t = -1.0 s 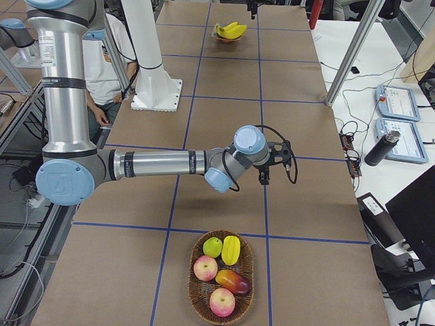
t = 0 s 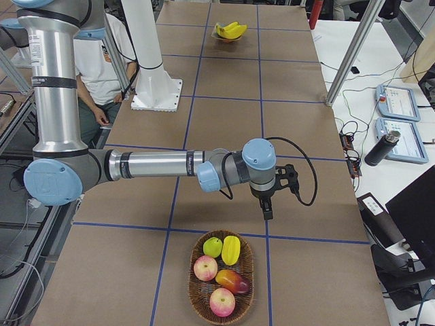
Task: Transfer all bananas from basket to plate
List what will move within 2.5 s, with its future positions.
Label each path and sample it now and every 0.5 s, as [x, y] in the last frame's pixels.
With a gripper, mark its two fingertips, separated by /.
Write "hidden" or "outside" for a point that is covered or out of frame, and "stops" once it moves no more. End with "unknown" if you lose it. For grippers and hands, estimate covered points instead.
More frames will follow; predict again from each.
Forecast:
robot's right gripper: [262, 191]/[267, 214] [254, 190]/[259, 213] [255, 190]/[259, 214] [256, 189]/[259, 214] [255, 186]/[259, 209] [254, 184]/[259, 206]

